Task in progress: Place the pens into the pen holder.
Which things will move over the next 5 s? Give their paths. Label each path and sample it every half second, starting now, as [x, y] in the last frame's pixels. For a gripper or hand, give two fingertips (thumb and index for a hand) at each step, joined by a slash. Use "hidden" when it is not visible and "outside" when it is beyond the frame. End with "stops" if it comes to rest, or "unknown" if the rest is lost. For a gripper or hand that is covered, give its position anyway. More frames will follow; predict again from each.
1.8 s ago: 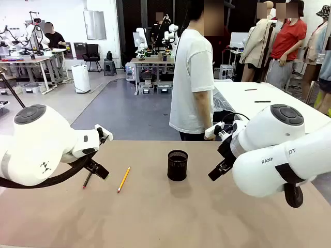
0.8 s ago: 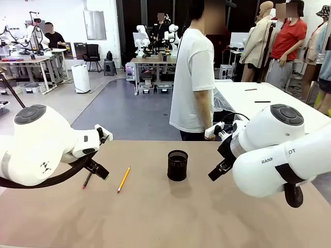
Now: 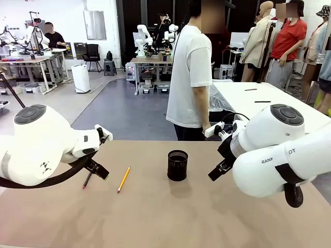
robot's left gripper: [106, 178]/[90, 167] [110, 183]/[94, 172] [119, 166]/[107, 159] [106, 152]/[97, 146] [103, 150]/[96, 143] [100, 146]/[95, 138] [91, 127]/[89, 119] [82, 114]/[81, 106] [77, 109]/[76, 101] stops
robot's right gripper: [227, 166]/[210, 178] [217, 169]/[201, 181] [216, 156]/[202, 166] [232, 141]/[221, 149] [239, 141]/[231, 150] [241, 135]/[234, 144] [255, 116]/[252, 124] [265, 104]/[264, 111] [271, 101]/[269, 108] stops

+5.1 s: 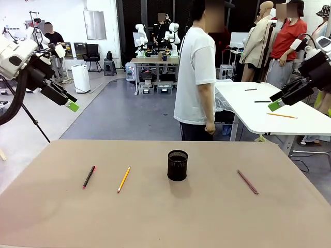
brown pen: [251, 89] [251, 89] [251, 89] [251, 89] [241, 86] [231, 85] [234, 87] [240, 89] [240, 93] [238, 95] [233, 92]
hand on the left: [214, 131]/[212, 134] [213, 131]/[210, 133] [205, 131]/[202, 134] [202, 131]/[198, 134] [217, 110]/[217, 113] [229, 88]/[231, 90] [234, 88]/[236, 90] [239, 90]/[241, 92] [239, 93]/[241, 96] [239, 94]/[240, 97] [236, 91]/[237, 94]
hand on the right: outside outside [243, 82]/[248, 83] [244, 87]/[248, 87] [235, 87]/[237, 88] [226, 85]/[228, 88] [227, 86]/[229, 89] [239, 90]/[242, 92] [260, 99]/[264, 100] [256, 99]/[259, 100] [239, 92]/[242, 94]
robot's right gripper: [271, 101]/[269, 108] [271, 101]/[269, 108] [271, 101]/[269, 108] [268, 107]/[264, 114] [264, 133]/[253, 141] [267, 148]/[255, 156] [267, 147]/[254, 155] [260, 165]/[246, 170] [253, 176]/[237, 180] [252, 174]/[235, 177] [253, 172]/[236, 176]

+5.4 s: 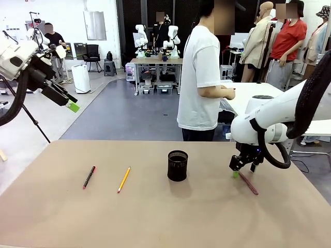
brown pen: [248, 182] [248, 182] [248, 182] [247, 178] [239, 154] [231, 130] [228, 123] [227, 119] [215, 116] [200, 113] [208, 109]
brown pen: [229, 90] hidden hidden [220, 87] [222, 86] [223, 84] [212, 89] [198, 96] [182, 104] [164, 113] [166, 132]
black pen with red cap: hidden hidden hidden [220, 87] [222, 84] [225, 81] [215, 87] [201, 95] [201, 102] [206, 108] [210, 110]
yellow pencil: hidden hidden hidden hidden hidden [223, 83] [213, 89] [201, 95] [202, 101] [207, 107] [211, 110]
hand on the left: [233, 89]/[235, 92] [251, 99]/[254, 102] [262, 104]/[265, 107] [244, 94]/[245, 97] [234, 91]/[235, 94] [224, 88]/[225, 91] [211, 91]/[212, 94] [198, 96]/[199, 99] [178, 99]/[178, 104] [157, 103]/[156, 108] [159, 116]/[156, 122]
hand on the right: [226, 87]/[228, 90] outside outside [222, 85]/[224, 87] [223, 84]/[225, 86] [225, 82]/[226, 85] [214, 88]/[215, 92] [201, 95]/[200, 100] [201, 101]/[200, 107] [205, 107]/[202, 112] [209, 108]/[207, 114]
robot's right gripper: [252, 172]/[235, 176] [248, 173]/[235, 176] [243, 174]/[239, 175] [236, 171]/[234, 172] [220, 137]/[219, 137] [223, 113]/[223, 114] [224, 114]/[224, 114] [224, 111]/[224, 111] [208, 100]/[208, 101] [194, 103]/[194, 104] [216, 91]/[217, 92]

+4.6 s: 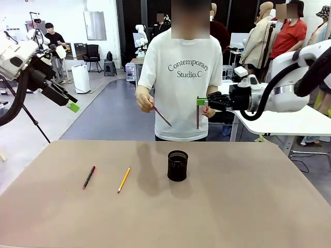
brown pen: [198, 113] [210, 108] [223, 103] [226, 102] stops
brown pen: [161, 115] [167, 136] [174, 157] [175, 161] stops
black pen with red cap: [206, 110] [211, 110] [215, 111] [202, 110] [178, 110] [169, 148] [174, 161] stops
yellow pencil: [208, 109] [212, 110] [216, 112] [206, 113] [201, 116] [207, 117] [206, 116] [190, 119] [173, 121] [170, 131] [170, 143]
hand on the left: [153, 103]/[152, 109] [161, 119]/[157, 126] [169, 135]/[161, 143] [193, 105]/[194, 113] [172, 104]/[171, 108] [164, 138]/[165, 144] [167, 136]/[155, 143] [164, 124]/[157, 129] [162, 111]/[160, 116] [167, 109]/[165, 113] [173, 108]/[172, 113]
hand on the right: [205, 108]/[203, 114] [210, 108]/[208, 114] [214, 108]/[213, 115] [204, 108]/[201, 115] [199, 113]/[194, 119] [206, 114]/[202, 120] [204, 112]/[201, 118] [206, 116]/[206, 125] [207, 120]/[211, 132] [209, 125]/[213, 136] [211, 131]/[214, 139]
robot's right gripper: [196, 101]/[196, 102] [220, 90]/[221, 90] [225, 89]/[226, 90] stops

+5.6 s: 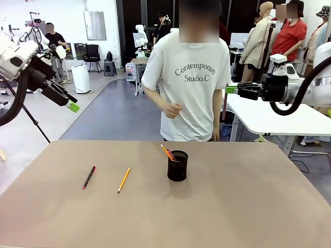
brown pen: [226, 102] [215, 109] [196, 124] [193, 134] [192, 135] [186, 139] [184, 142] [179, 154] [175, 161] stops
hand on the left: [181, 107]/[179, 113] [162, 139]/[158, 143] [152, 139]/[150, 143] [147, 140]/[145, 144] [145, 139]/[143, 144] outside outside outside outside outside outside
hand on the right: [214, 137]/[216, 143] [212, 138]/[214, 143] [207, 140]/[209, 145] [203, 140]/[205, 145] [200, 139]/[202, 144] outside outside outside outside outside outside
robot's right gripper: [225, 89]/[225, 90] [214, 95]/[214, 96] [195, 113]/[195, 114] [193, 124]/[194, 125] [194, 124]/[194, 125] [187, 127]/[188, 129] [183, 130]/[184, 132] [184, 131]/[186, 136] [186, 127]/[191, 136] [189, 124]/[194, 135] [196, 120]/[201, 130]

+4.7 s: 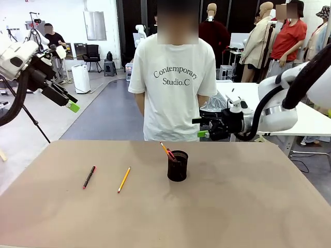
robot's left gripper: [78, 110]/[76, 102] [78, 110]/[76, 102] [78, 110]/[76, 102] [78, 110]/[76, 102] [78, 110]/[76, 102] [78, 110]/[76, 102] [75, 114]/[70, 104] [81, 136]/[68, 124] [93, 146]/[78, 134] [96, 151]/[80, 141] [123, 159]/[104, 153]
robot's right gripper: [191, 122]/[196, 133] [201, 119]/[206, 129] [218, 116]/[223, 124] [227, 107]/[232, 116] [225, 109]/[231, 118] stops

